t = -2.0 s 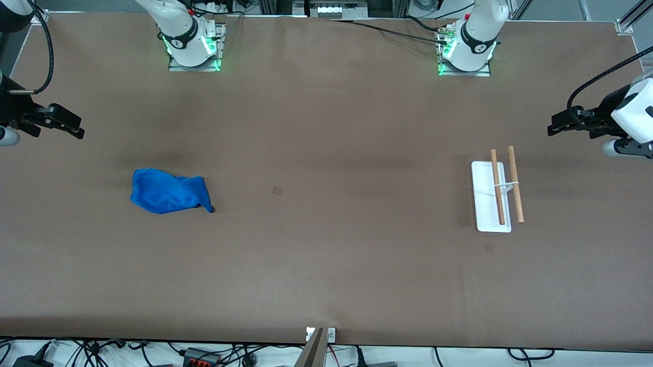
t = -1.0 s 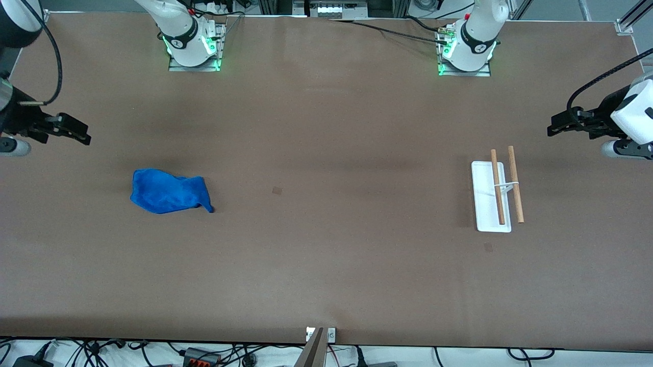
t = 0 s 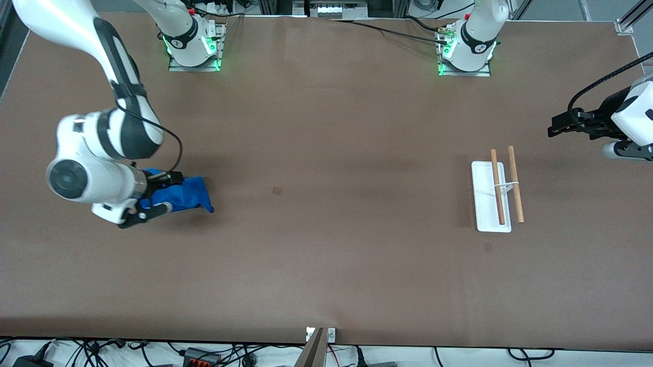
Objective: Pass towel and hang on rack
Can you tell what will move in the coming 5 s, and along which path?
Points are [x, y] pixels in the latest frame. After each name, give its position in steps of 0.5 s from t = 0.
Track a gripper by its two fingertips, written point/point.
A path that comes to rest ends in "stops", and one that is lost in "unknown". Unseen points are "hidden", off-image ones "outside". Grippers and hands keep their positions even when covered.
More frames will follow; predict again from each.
blue towel: [168, 192] [168, 192] [168, 192] [168, 192] [168, 192] [211, 187] [277, 180] [344, 174] [355, 171] [352, 169] [349, 167]
robot's left gripper: [550, 133]/[589, 136] [551, 133]/[589, 136] [551, 133]/[589, 136] [551, 133]/[589, 136] [551, 133]/[589, 136] [553, 133]/[591, 136] [550, 137]/[587, 139] [515, 146]/[544, 157] [477, 154]/[490, 179] [419, 160]/[417, 192] [401, 165]/[395, 198]
robot's right gripper: [152, 194]/[180, 183] [183, 215]/[203, 196] [191, 213]/[210, 194] [198, 209]/[210, 196] [205, 202]/[205, 202] [227, 205]/[227, 204] [306, 167]/[307, 166] [361, 155]/[362, 154] stops

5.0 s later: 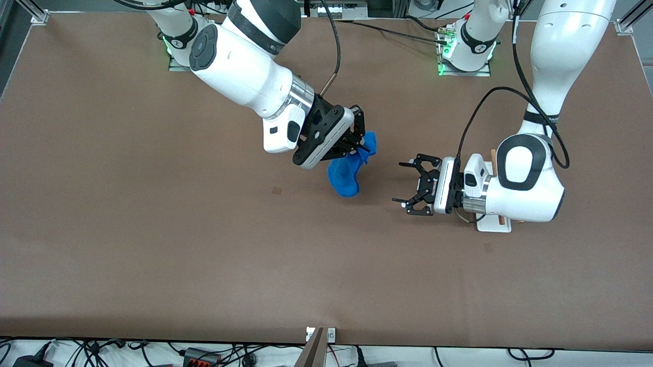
blue towel: [349, 167] [347, 171] [351, 169] [347, 172] [349, 176] [367, 182] [384, 189] [414, 184] [470, 160] [495, 145] [489, 166]
robot's left gripper: [399, 165]/[393, 198] [373, 166]/[367, 199] [357, 165]/[352, 198] [346, 167]/[343, 194] [343, 180]/[342, 181] [346, 183]/[346, 184] [369, 189]/[369, 190] [439, 178]/[439, 179] [511, 153]/[511, 154] [520, 126]/[520, 126] [506, 142]/[506, 142]
robot's right gripper: [366, 153]/[366, 152] [366, 153]/[366, 152] [366, 153]/[366, 152] [366, 153]/[366, 152] [366, 154]/[366, 153] [363, 157]/[368, 151] [343, 172]/[369, 145] [272, 199]/[303, 179] [188, 200]/[220, 192] [123, 198]/[156, 197] [74, 191]/[113, 192]

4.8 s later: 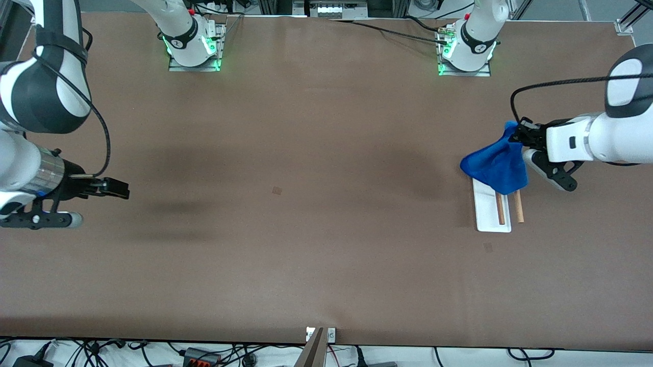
blue towel: [497, 164] [477, 171] [484, 176] [492, 179] [497, 180] stops
robot's left gripper: [511, 138]/[512, 139] [501, 149]/[501, 149] [502, 155]/[503, 156] [522, 167]/[522, 167] [540, 174]/[541, 174] [540, 180]/[541, 180] [531, 183]/[532, 184] [528, 184]/[532, 188] [530, 180]/[542, 194] [540, 182]/[551, 196] [545, 180]/[556, 194]
robot's right gripper: [89, 195]/[126, 195] [37, 176]/[77, 180] [27, 164]/[67, 168] [42, 146]/[80, 148] [42, 138]/[81, 141] stops

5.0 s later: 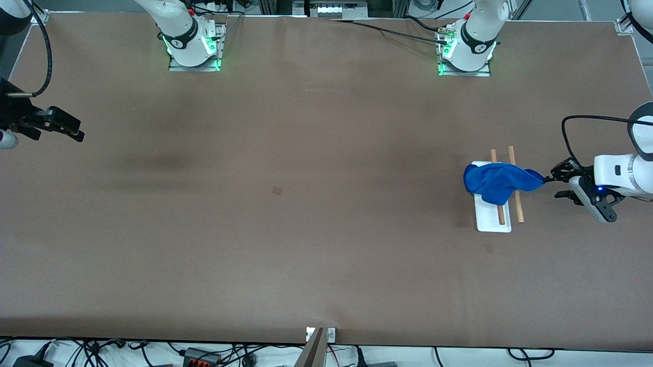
robot's left gripper: [545, 180]/[556, 194] [550, 177]/[561, 190] [558, 177]/[571, 189] [555, 173]/[574, 185] [551, 158]/[585, 173] [544, 149]/[585, 147] [552, 150]/[592, 151] [553, 149]/[593, 150] [559, 133]/[601, 133] [556, 132]/[596, 133] [543, 125]/[583, 128]

